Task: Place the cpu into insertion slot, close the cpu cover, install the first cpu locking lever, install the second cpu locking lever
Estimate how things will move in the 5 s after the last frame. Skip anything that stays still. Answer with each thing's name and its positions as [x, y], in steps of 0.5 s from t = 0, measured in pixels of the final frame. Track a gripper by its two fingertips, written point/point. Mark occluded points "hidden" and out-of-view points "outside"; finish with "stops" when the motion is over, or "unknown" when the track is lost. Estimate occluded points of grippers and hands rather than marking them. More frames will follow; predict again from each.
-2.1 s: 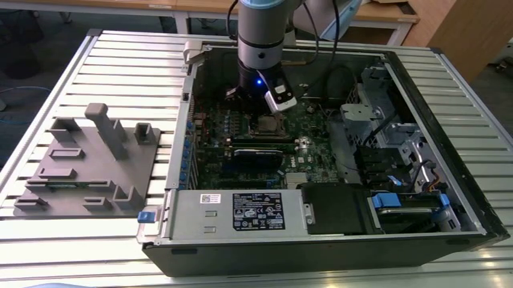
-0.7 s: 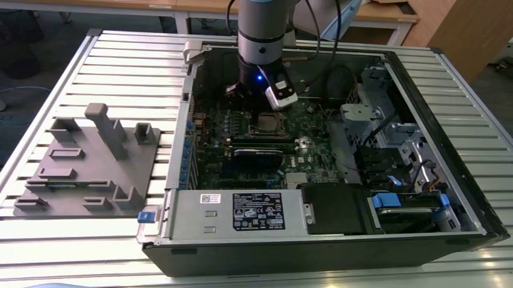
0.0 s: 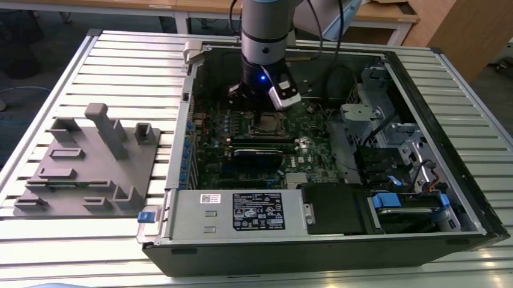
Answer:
gripper: [258, 122]/[257, 122] [262, 122]/[262, 122] [265, 123]/[265, 123] [265, 122]/[265, 122] [265, 121]/[265, 121] [267, 121]/[266, 121] stops

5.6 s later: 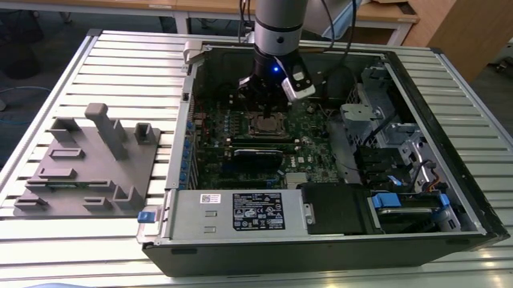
gripper: [267, 117]/[267, 117] [267, 116]/[267, 116] [268, 115]/[267, 115] [268, 115]/[267, 115] [266, 115]/[266, 115] [263, 115]/[262, 115] [260, 115]/[259, 115] stops

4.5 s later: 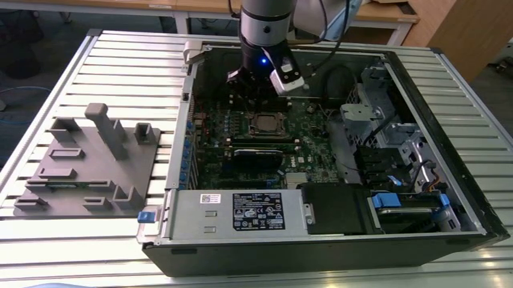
gripper: [258, 112]/[258, 112] [258, 112]/[258, 112] [256, 112]/[256, 112] [251, 112]/[251, 112] [247, 112]/[247, 112] [247, 112]/[247, 112] [247, 110]/[247, 110] [247, 109]/[246, 109] [244, 109]/[244, 109] stops

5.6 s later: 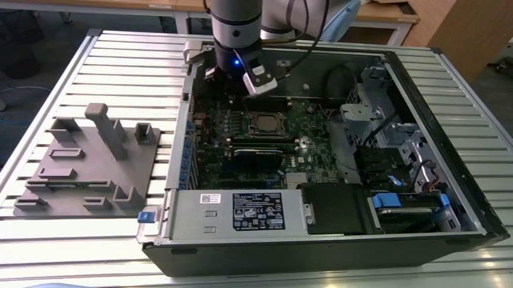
gripper: [240, 107]/[240, 107] [238, 106]/[238, 106] [237, 103]/[237, 103] [236, 103]/[236, 103] [235, 101]/[235, 101] [234, 99]/[234, 99] [234, 98]/[234, 98] [234, 96]/[234, 96] [236, 96]/[236, 96] [240, 96]/[239, 96] [244, 96]/[244, 96]

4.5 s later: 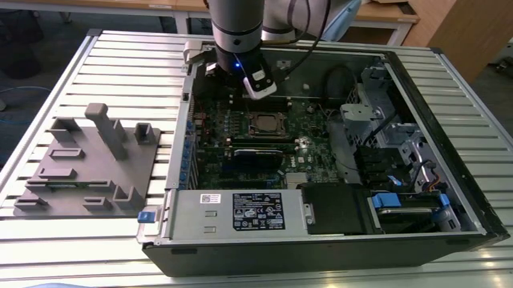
metal cpu locking lever: [245, 99] [248, 99] [254, 100] [260, 105] stops
gripper: [240, 96]/[239, 96] [244, 96]/[244, 96] [250, 97]/[249, 97] [253, 97]/[253, 97] [253, 98]/[253, 98] [253, 100]/[253, 100] [255, 100]/[255, 100] [256, 101]/[256, 101] [258, 102]/[258, 102] stops

